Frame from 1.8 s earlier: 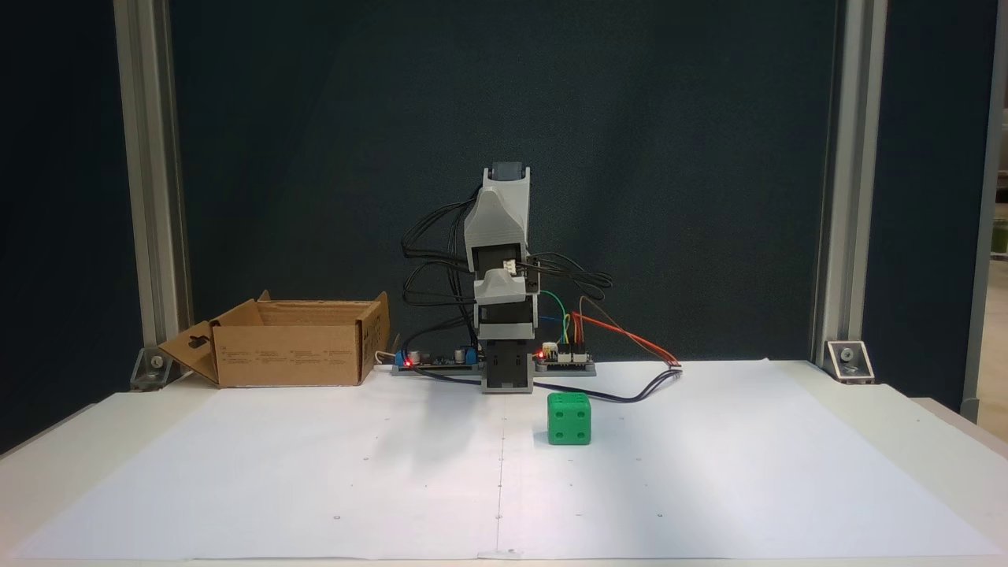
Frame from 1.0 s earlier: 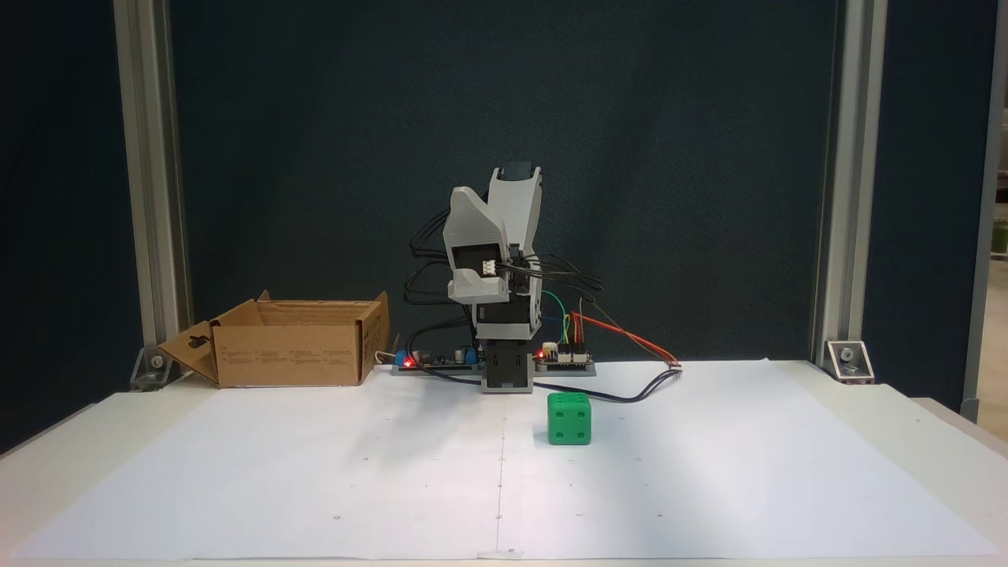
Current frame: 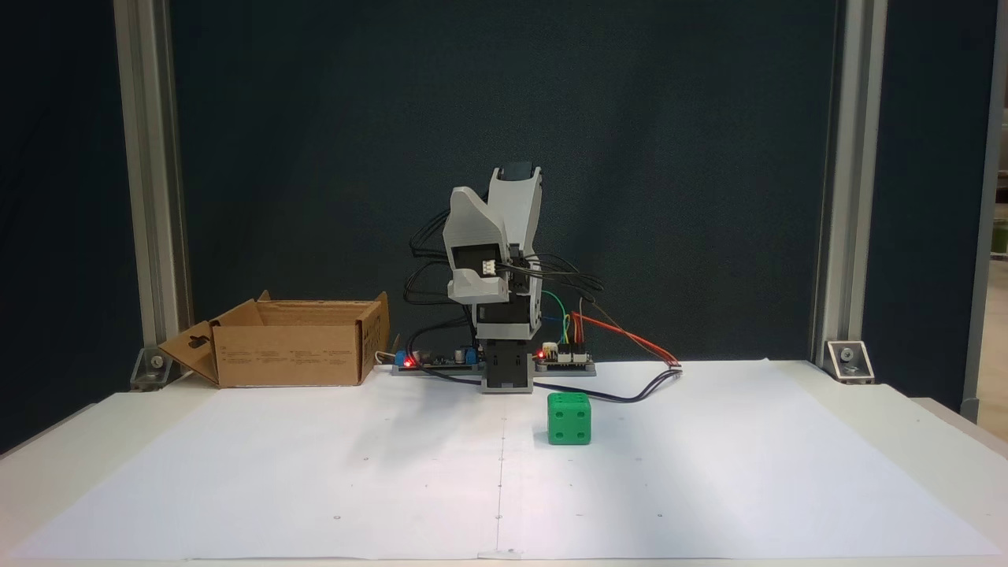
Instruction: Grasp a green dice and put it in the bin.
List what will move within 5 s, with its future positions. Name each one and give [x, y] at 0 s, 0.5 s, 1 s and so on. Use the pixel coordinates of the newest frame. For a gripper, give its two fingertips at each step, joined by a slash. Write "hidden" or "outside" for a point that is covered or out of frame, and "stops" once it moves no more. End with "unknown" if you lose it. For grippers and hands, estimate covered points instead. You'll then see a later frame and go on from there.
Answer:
gray robot gripper: [463, 189]/[465, 274] [463, 189]/[465, 274] [464, 205]/[472, 286] [464, 220]/[479, 298] [479, 243]/[494, 303] [542, 289]/[537, 291] [568, 307]/[560, 304] [561, 321]/[555, 318] [558, 347]/[553, 340] [558, 361]/[553, 351] [554, 375]/[551, 367]

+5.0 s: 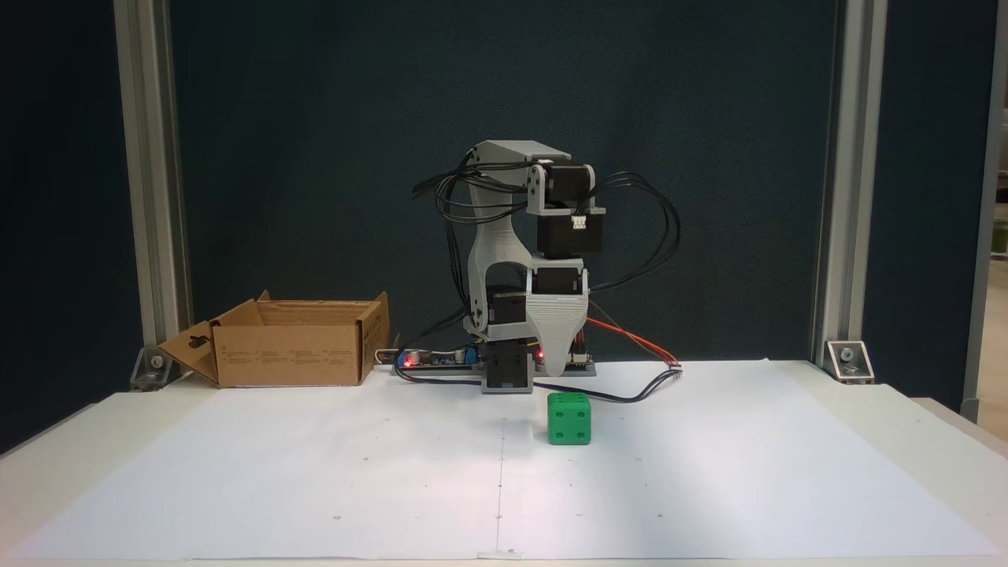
green dice: [569, 419] [569, 419] [569, 419] [569, 419] [569, 419] [569, 420] [564, 389] [455, 316] [321, 235] [310, 271] hidden
gray robot gripper: [554, 375]/[551, 367] [558, 394]/[553, 384] [561, 410]/[556, 398] [565, 427]/[560, 412] [567, 441]/[562, 424] [563, 447]/[561, 428] [557, 417]/[556, 401] [439, 333]/[457, 333] [294, 237]/[335, 258] [283, 277]/[330, 285] [284, 314]/[341, 317]

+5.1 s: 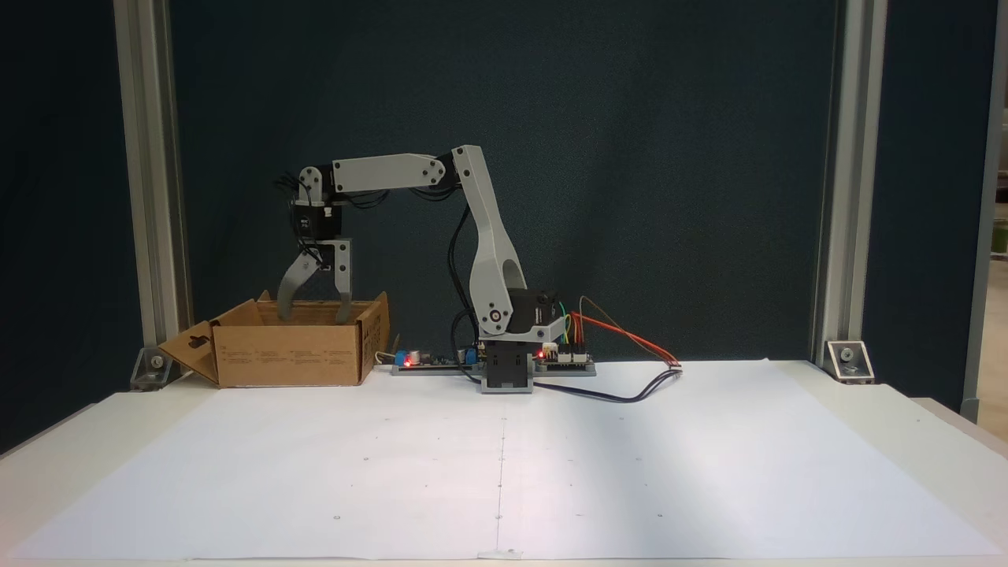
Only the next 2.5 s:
gray robot gripper: [283, 320]/[342, 323] [234, 211]/[296, 261] [336, 197]/[391, 271] [431, 262]/[464, 339] [467, 287]/[491, 371] [471, 248]/[489, 344]

